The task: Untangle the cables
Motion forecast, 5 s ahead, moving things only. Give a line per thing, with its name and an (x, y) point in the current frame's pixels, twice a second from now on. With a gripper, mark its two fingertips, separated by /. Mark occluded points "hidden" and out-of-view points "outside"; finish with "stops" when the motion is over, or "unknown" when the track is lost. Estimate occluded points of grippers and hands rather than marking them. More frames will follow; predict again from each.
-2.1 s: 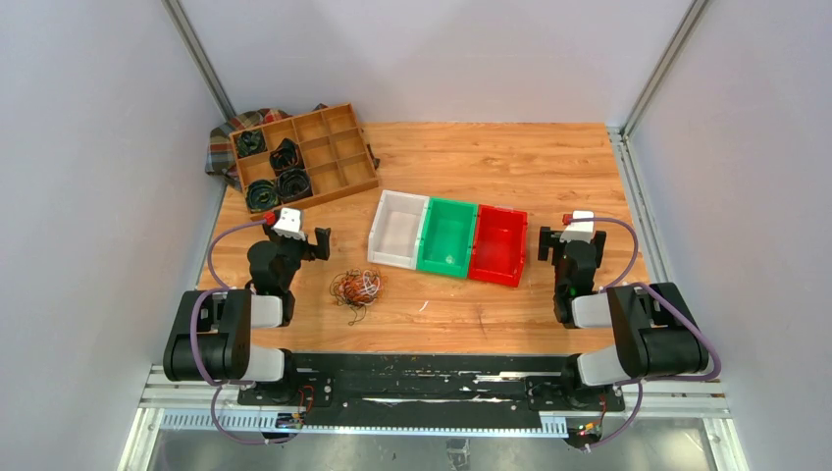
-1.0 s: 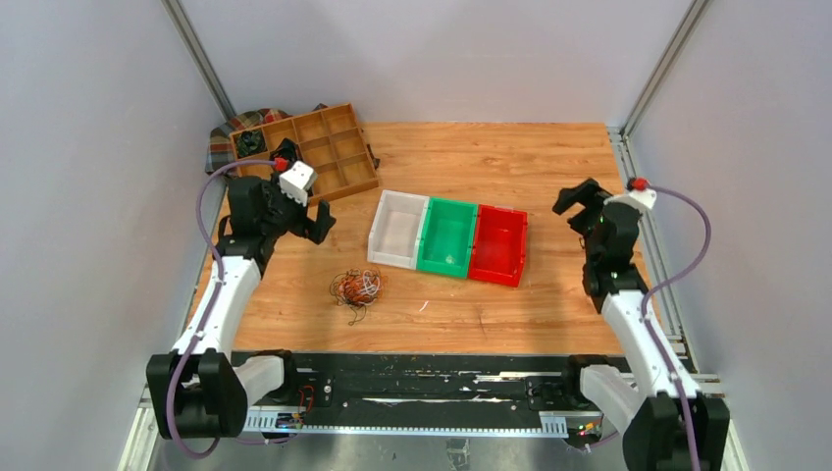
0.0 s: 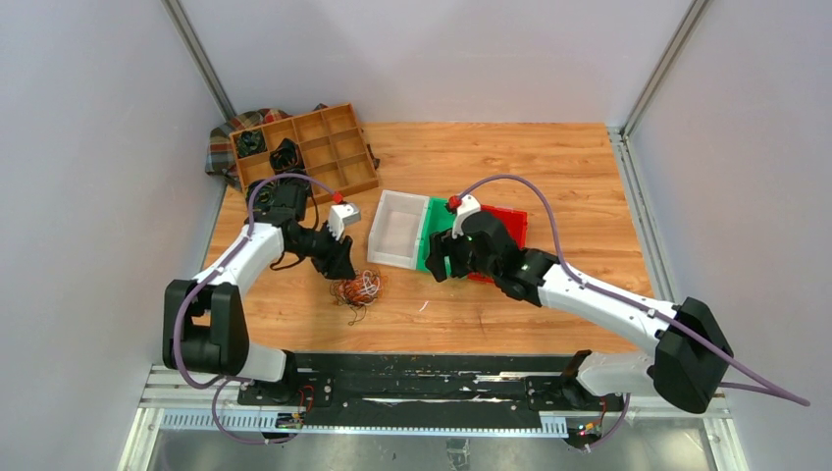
tangled cable bundle: (356, 289) (357, 288) (361, 288) (367, 301) stops
thin orange cable: (358, 286) (357, 285) (359, 282) (366, 290) (360, 279) (338, 248) (317, 218) (386, 245) (341, 245) (380, 265) (343, 248)
thin orange cable: (359, 289) (359, 288) (362, 287) (367, 298) (369, 299) (369, 304) stops
robot's left gripper: (350, 267)/(356, 276) (356, 270)/(356, 270) (352, 267)/(353, 267) (354, 266)/(354, 266) (356, 255)/(356, 255) (357, 233)/(357, 233) (340, 180)/(340, 180) (325, 164)/(325, 164) (337, 182)/(337, 182) (336, 191)/(336, 191) (339, 192)/(339, 192)
robot's right gripper: (426, 263)/(451, 252) (408, 278)/(431, 264) (367, 270)/(393, 253) (355, 264)/(382, 247) (347, 267)/(372, 252) (343, 267)/(367, 255) (353, 278)/(373, 268) (374, 282)/(400, 268) (383, 253)/(408, 225) (344, 246)/(360, 216) (322, 258)/(328, 244)

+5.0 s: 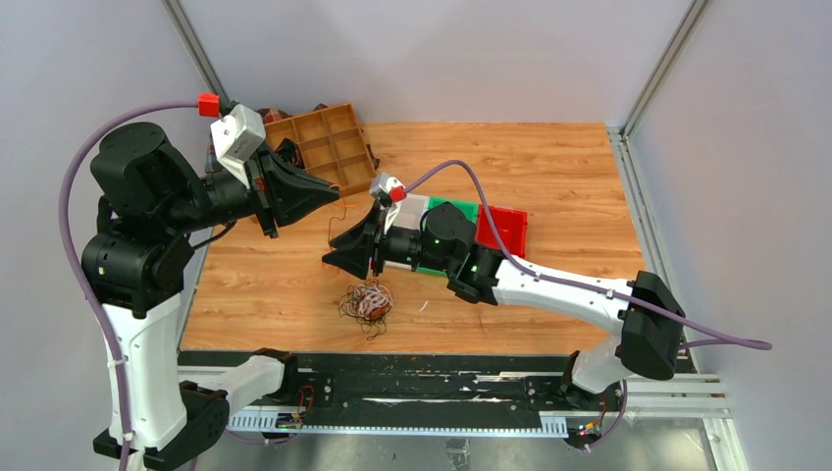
thin orange cable: (343, 248) (338, 247) (339, 247) (342, 244) (347, 235) (381, 222) (445, 220) (490, 229) (491, 239) (497, 240) (495, 246)
robot's left gripper: (339, 192)/(339, 192) (338, 191)/(338, 191) (329, 177)/(329, 177) (309, 154)/(309, 154) (305, 142)/(305, 142) (336, 159)/(336, 159) (423, 161)/(423, 161) (476, 171)/(476, 171) (489, 177)/(489, 177) (513, 188)/(513, 188) (509, 214)/(509, 214)
robot's right gripper: (322, 258)/(328, 245) (316, 258)/(320, 248) (326, 286)/(329, 280) (353, 306)/(357, 300) (363, 303)/(368, 297) (405, 254)/(405, 253) (481, 228)/(482, 227) (513, 233)/(523, 235) (516, 234)/(527, 237) (535, 233)/(556, 241) (539, 238)/(562, 246)

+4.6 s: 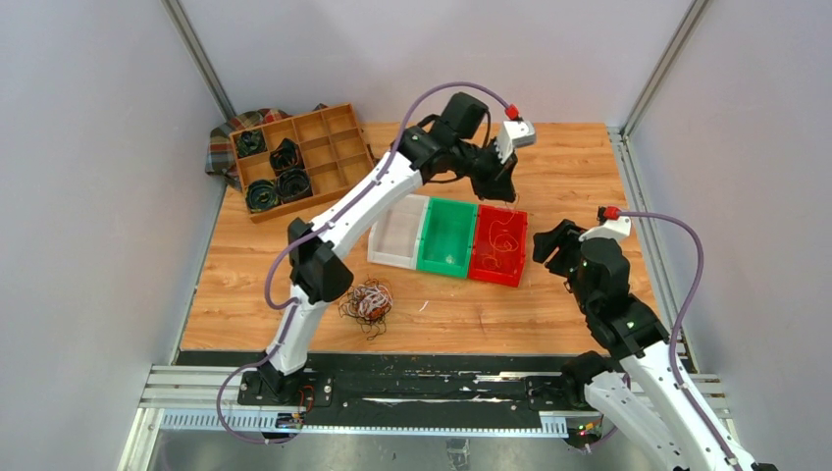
robot's left gripper: (515, 199)/(515, 199) (501, 220)/(501, 220) (495, 219)/(502, 237) (460, 189)/(472, 225) (377, 271)/(384, 298) (387, 281)/(390, 302) (389, 290)/(389, 290) (389, 260)/(391, 270) (385, 287)/(389, 303) (384, 281)/(386, 296) (387, 293)/(387, 293)
robot's right gripper: (538, 234)/(560, 242) (539, 238)/(563, 246) (542, 236)/(568, 245) (534, 229)/(564, 238) (481, 273)/(507, 273) (465, 315)/(485, 309) (468, 310)/(482, 306) (441, 288)/(461, 280) (447, 287)/(466, 279) stops

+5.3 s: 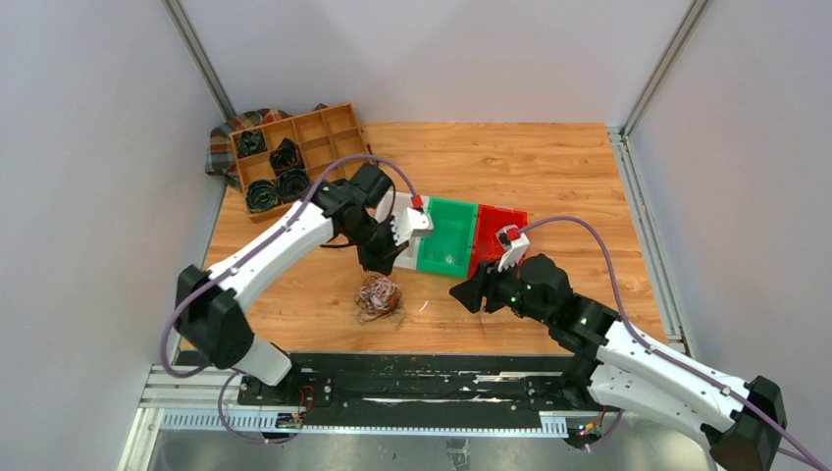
tangled cable bundle: (378, 298) (396, 289) (411, 285) (396, 277) (399, 266) (411, 273) (412, 287) (415, 300) stops
thin orange cable: (381, 297) (391, 285) (404, 279) (393, 272) (394, 257) (393, 244) (384, 240) (332, 193) (310, 165) (366, 209) (371, 232)
robot's left gripper: (390, 274)/(390, 274) (390, 252)/(390, 252) (388, 251)/(388, 251) (391, 247)/(391, 247) (392, 226)/(392, 226) (369, 195)/(369, 195) (337, 149)/(337, 149) (300, 91)/(300, 91) (309, 106)/(309, 106) (349, 159)/(349, 159) (354, 166)/(354, 166)
robot's right gripper: (451, 289)/(466, 284) (416, 277)/(439, 263) (389, 266)/(413, 250) (380, 255)/(404, 240) (380, 266)/(403, 254) (399, 286)/(418, 278) (410, 301)/(430, 294) (417, 301)/(432, 295) (395, 253)/(423, 235) (361, 226)/(385, 194) (355, 205)/(356, 203)

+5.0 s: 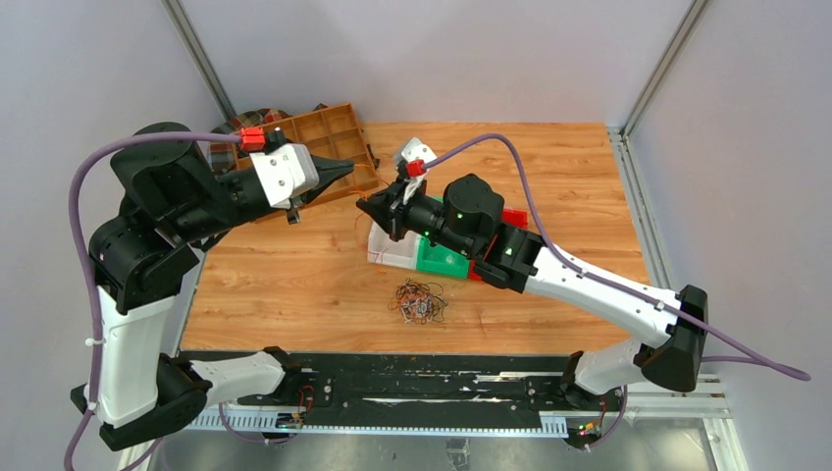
thin orange cable: (372, 234) (461, 214) (491, 235) (516, 189) (520, 197) (520, 194) (517, 201) (509, 220) (500, 238) (493, 241) (488, 246)
robot's left gripper: (353, 167)/(353, 167) (344, 152)/(368, 206) (351, 197)/(368, 244) (346, 207)/(363, 252) (339, 213)/(356, 258) stops
robot's right gripper: (357, 203)/(357, 201) (458, 195)/(459, 194) (514, 211)/(515, 211) (536, 132)/(537, 132) (529, 142)/(530, 142) (535, 136)/(536, 136) (536, 131)/(537, 131) (511, 162)/(512, 162) (518, 204)/(519, 204) (504, 237)/(505, 237) (488, 235)/(509, 237)

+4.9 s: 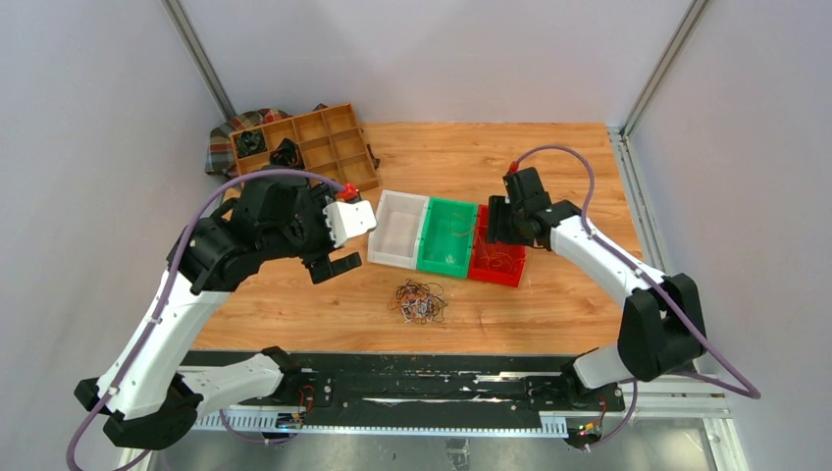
robot's right gripper: (488, 238)/(509, 240) (460, 214)/(487, 208) (452, 231)/(467, 213) (462, 217)/(463, 217) (496, 206)/(497, 206) (486, 233)/(494, 232) (482, 224)/(510, 222) (499, 285)/(528, 283) (493, 293)/(517, 291) (502, 294)/(506, 294) (502, 278)/(503, 278)

